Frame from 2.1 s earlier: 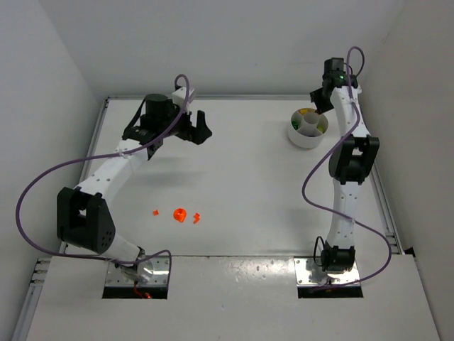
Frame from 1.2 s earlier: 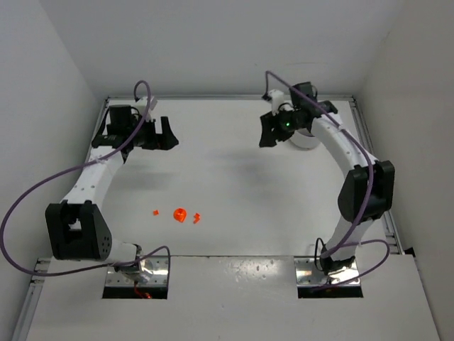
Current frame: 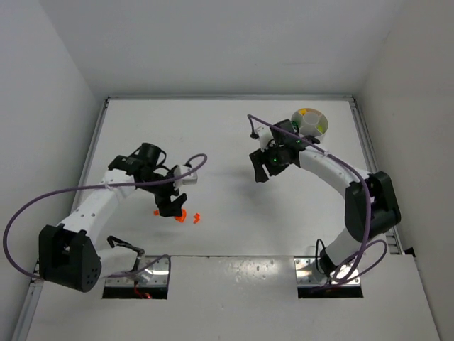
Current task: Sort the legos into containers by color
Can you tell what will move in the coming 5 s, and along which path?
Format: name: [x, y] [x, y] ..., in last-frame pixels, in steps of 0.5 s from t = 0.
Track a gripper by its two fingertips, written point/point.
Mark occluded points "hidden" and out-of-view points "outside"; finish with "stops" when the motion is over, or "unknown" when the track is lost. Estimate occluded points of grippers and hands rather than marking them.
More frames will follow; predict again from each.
round orange lego piece: [179, 215] [179, 215] [179, 215] [179, 215] [179, 215] [179, 215] [179, 212] [183, 206] [192, 197] [203, 188] [212, 181]
robot's left gripper: [178, 196]/[182, 215] [176, 202]/[179, 223] [181, 201]/[183, 222] [183, 202]/[185, 219] [182, 198]/[184, 218] [177, 200]/[180, 218] [179, 205]/[180, 216] [182, 200]/[183, 208] [186, 195]/[188, 202] [202, 183]/[204, 191] [210, 175]/[213, 183]
robot's right gripper: [256, 180]/[268, 172] [266, 173]/[279, 168] [267, 173]/[281, 167] [269, 172]/[283, 167] [269, 172]/[283, 167] [268, 172]/[282, 167] [266, 173]/[279, 168] [252, 169]/[263, 169] [246, 166]/[255, 168] [228, 169]/[236, 171] [214, 175]/[220, 178]

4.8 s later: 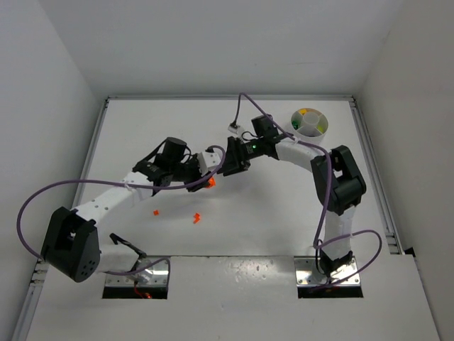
round orange lego piece: [209, 183] [216, 178] [217, 177] [253, 144] [300, 103] [309, 110] [308, 114] hidden hidden hidden hidden
robot's left gripper: [207, 177]/[210, 185] [214, 172]/[217, 180] [211, 166]/[218, 184] [192, 157]/[206, 178] [191, 159]/[206, 179] [191, 160]/[206, 180] [191, 160]/[206, 180] [191, 160]/[206, 179] [182, 183]/[193, 203] [154, 192]/[166, 208] [140, 203]/[152, 219]
robot's right gripper: [217, 172]/[223, 174] [211, 173]/[215, 176] [212, 175]/[212, 176] [256, 133]/[256, 133] [300, 100]/[300, 101] [309, 107]/[309, 107] [307, 112]/[308, 112] [306, 113]/[309, 116] [288, 118]/[297, 119] [268, 149]/[276, 145] [261, 153]/[269, 147]

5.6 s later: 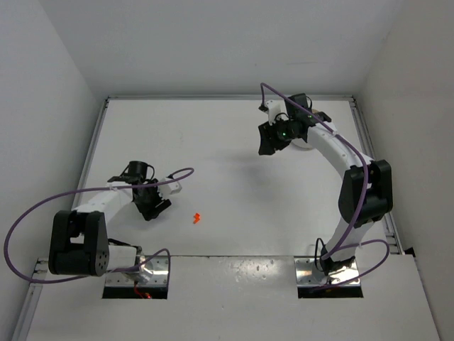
tiny square orange lego: hidden hidden hidden [199, 168] [217, 160] [220, 159] [220, 159] hidden hidden hidden hidden
robot's left gripper: [150, 204]/[157, 217] [155, 208]/[158, 214] [169, 193]/[171, 195] [203, 168]/[205, 171] [220, 159]/[222, 162] [219, 156]/[221, 159] [219, 157]/[221, 160] [208, 152]/[222, 171] [196, 152]/[215, 168] [195, 148]/[214, 162] [194, 148]/[213, 163]
robot's right gripper: [260, 153]/[268, 147] [260, 152]/[268, 147] [247, 153]/[254, 151] [225, 145]/[229, 151] [217, 152]/[218, 158] [217, 156]/[217, 160] [217, 158]/[217, 159] [227, 151]/[227, 152] [281, 120]/[281, 120] [308, 118]/[308, 118] [313, 114]/[314, 114]

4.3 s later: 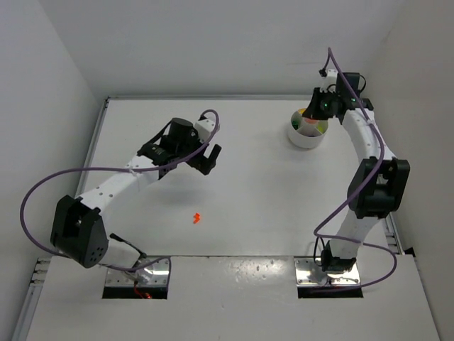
stepped orange lego: [196, 218] [196, 218] [196, 218] [196, 218] [196, 218] [196, 218] [196, 218] hidden hidden [232, 166] [253, 147]
robot's left gripper: [196, 149]/[215, 164] [194, 148]/[213, 162] [195, 148]/[213, 163] [192, 183]/[199, 197] [187, 207]/[192, 222] [189, 209]/[194, 227] [193, 211]/[197, 226] [198, 212]/[199, 217] [208, 200]/[209, 205] [227, 168]/[229, 173] [252, 142]/[255, 146]
robot's right gripper: [304, 115]/[305, 115] [312, 116]/[312, 116] [312, 114]/[316, 114] [299, 117]/[307, 117] [282, 129]/[294, 127] [283, 131]/[295, 129] [283, 131]/[295, 129] [283, 132]/[295, 129] [265, 146]/[275, 146] [246, 138]/[250, 142] [284, 108]/[293, 112]

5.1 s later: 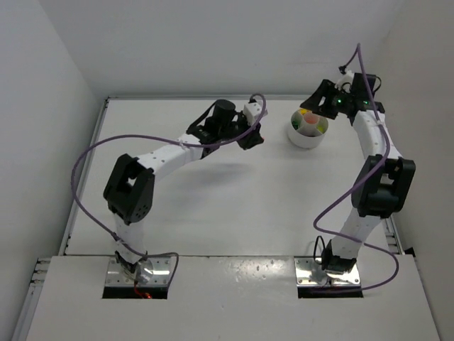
stepped orange lego: [261, 139] hidden hidden hidden [255, 145] [255, 144] [256, 145] hidden hidden [262, 141] [278, 124]
robot's left gripper: [261, 136]/[263, 140] [287, 119]/[290, 123] [290, 119]/[293, 122] [268, 129]/[271, 133] [257, 143]/[259, 148] [255, 141]/[258, 146] [256, 142]/[258, 147] [255, 143]/[258, 148] [252, 138]/[258, 148] [236, 137]/[247, 154] [228, 139]/[240, 155]
robot's right gripper: [301, 106]/[311, 111] [321, 124]/[332, 130] [318, 122]/[328, 127] [273, 133]/[275, 142] [261, 136]/[261, 148] [259, 140]/[258, 150] [253, 143]/[252, 151] [251, 147]/[251, 149] [251, 145]/[251, 148] [254, 144]/[253, 147] [273, 121]/[273, 123]

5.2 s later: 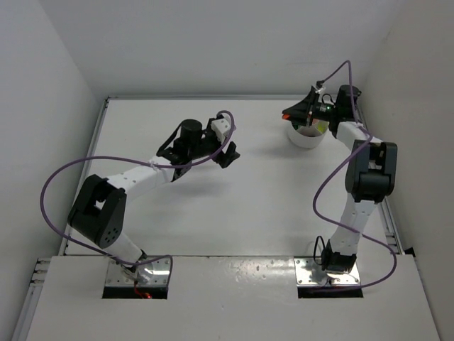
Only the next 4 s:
stepped orange lego: [286, 117] [302, 110] [310, 111] [316, 111] [312, 110] [306, 114] [307, 115] hidden hidden
robot's left gripper: [227, 138]/[240, 154] [227, 139]/[240, 155] [227, 140]/[240, 155] [226, 142]/[238, 157] [224, 139]/[237, 154] [221, 137]/[234, 151] [221, 137]/[234, 151] [220, 137]/[233, 151] [189, 123]/[209, 129]
robot's right gripper: [282, 113]/[282, 116] [299, 106]/[300, 109] [310, 106]/[311, 109] [314, 109]/[316, 111] [310, 107]/[313, 109] [306, 112]/[309, 114] [306, 112]/[312, 115] [306, 110]/[313, 115] [283, 105]/[304, 102]

